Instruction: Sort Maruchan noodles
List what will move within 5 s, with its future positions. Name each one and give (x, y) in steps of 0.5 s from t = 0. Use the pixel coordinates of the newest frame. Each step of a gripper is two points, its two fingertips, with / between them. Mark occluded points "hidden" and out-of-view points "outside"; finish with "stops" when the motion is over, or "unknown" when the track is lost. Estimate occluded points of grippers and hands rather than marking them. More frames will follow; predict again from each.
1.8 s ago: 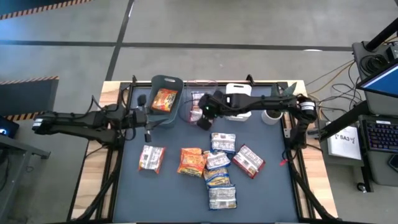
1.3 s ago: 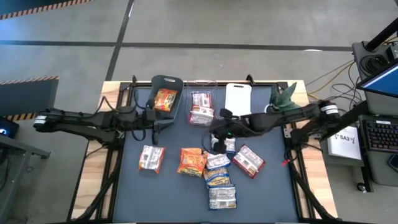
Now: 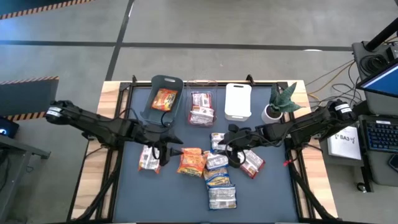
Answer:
blue and white noodle packet: (223, 143) (223, 143) (223, 143) (223, 143) (223, 142) (222, 138) (221, 131) stops
robot's left gripper: (183, 144)/(183, 153) (173, 148)/(175, 156) (176, 152)/(178, 161) (180, 150)/(182, 159) (183, 148)/(184, 157) (192, 147)/(193, 156) (205, 147)/(205, 158) (210, 141)/(211, 151) (205, 136)/(205, 147) (192, 130)/(192, 141) (186, 127)/(186, 138)
robot's right gripper: (218, 154)/(218, 145) (224, 154)/(224, 144) (224, 154)/(225, 144) (223, 153)/(224, 145) (219, 151)/(220, 146) (219, 145)/(219, 145) (224, 128)/(224, 128) (227, 126)/(227, 126) (226, 131)/(228, 125) (221, 135)/(224, 126) (218, 131)/(221, 122)

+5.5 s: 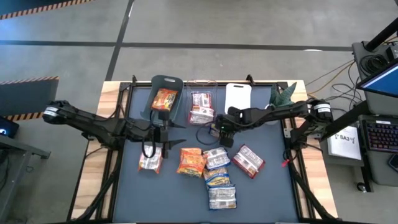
blue and white noodle packet: (217, 130) (217, 131) (215, 131) (224, 108) (233, 96) (236, 98) (235, 102) (236, 104) stops
robot's right gripper: (222, 133)/(224, 125) (222, 131)/(222, 129) (218, 130)/(218, 130) (218, 116)/(218, 116) (240, 93)/(240, 93) (235, 94)/(235, 94) (231, 95)/(231, 95) (230, 97)/(231, 97) (228, 99)/(231, 98) (227, 100)/(233, 98) (227, 102)/(228, 101)

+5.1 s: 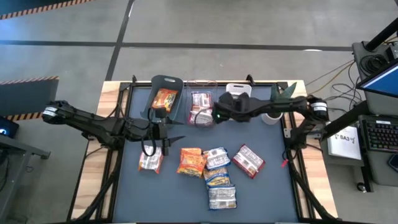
robot's left gripper: (184, 124)/(185, 135) (186, 128)/(186, 139) (189, 145)/(189, 155) (183, 157)/(183, 166) (182, 158)/(185, 168) (180, 160)/(182, 170) (177, 161)/(180, 171) (181, 160)/(184, 169) (181, 158)/(188, 163) (185, 156)/(190, 160) (186, 158)/(191, 161)
robot's right gripper: (226, 105)/(226, 104) (223, 128)/(223, 128) (229, 133)/(229, 133) (230, 134)/(230, 134) (223, 144)/(223, 141) (206, 155)/(207, 155) (200, 159)/(200, 159) stops

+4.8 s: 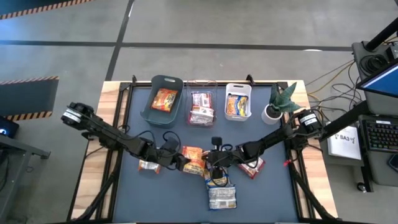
orange noodle packet: (193, 161) (193, 162) (193, 162) (188, 149) (177, 116) (169, 100) (165, 91) (166, 92) (168, 94) stops
robot's left gripper: (186, 157)/(190, 160) (187, 159)/(190, 161) (189, 159)/(191, 162) (185, 148)/(187, 152) (170, 113)/(173, 117) (162, 89)/(164, 92) (161, 87)/(163, 89) (164, 88)/(166, 90) (166, 89)/(169, 91) (162, 85)/(167, 89) (159, 91)/(163, 95)
robot's right gripper: (202, 158)/(202, 158) (202, 158)/(202, 158) (203, 158)/(203, 154) (211, 155)/(211, 146) (215, 152)/(216, 143) (214, 154)/(215, 145) (213, 151)/(214, 142) stops

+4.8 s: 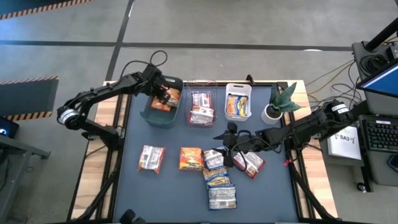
robot's left gripper: (161, 91)/(165, 94) (155, 94)/(159, 97) (154, 92)/(158, 95) (169, 101)/(172, 105) (189, 136)/(189, 142) (197, 150)/(197, 156) (205, 154)/(205, 160) (208, 143)/(208, 149) stops
robot's right gripper: (212, 148)/(213, 140) (212, 148)/(213, 140) (211, 148)/(213, 139) (213, 147)/(214, 138) (219, 154)/(221, 145) (223, 166)/(224, 157) (217, 173)/(218, 164) (223, 168)/(223, 160) (223, 165)/(224, 156) (220, 162)/(220, 154) (220, 160)/(220, 157)

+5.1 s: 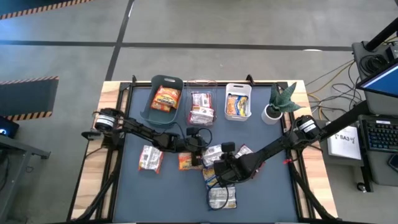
blue and white noodle packet: (215, 156) (213, 154) (211, 153) (210, 150) (210, 146) (211, 144) (211, 143) (211, 142) (212, 142) (212, 140) (210, 131)
robot's left gripper: (207, 146)/(208, 149) (207, 149)/(206, 155) (205, 149)/(203, 160) (207, 148)/(205, 159) (207, 147)/(207, 153) (208, 145)/(208, 150) (208, 143)/(209, 148) (209, 142)/(209, 147) (208, 139)/(209, 147) (197, 124)/(198, 134) (187, 112)/(190, 122)
robot's right gripper: (220, 159)/(220, 158) (220, 159)/(220, 158) (219, 156)/(220, 156) (218, 154)/(218, 153) (216, 155)/(217, 151) (216, 150)/(217, 142) (216, 150)/(216, 142) (215, 150)/(215, 143) (216, 149)/(216, 144) (215, 147)/(216, 143) (215, 127)/(217, 124)

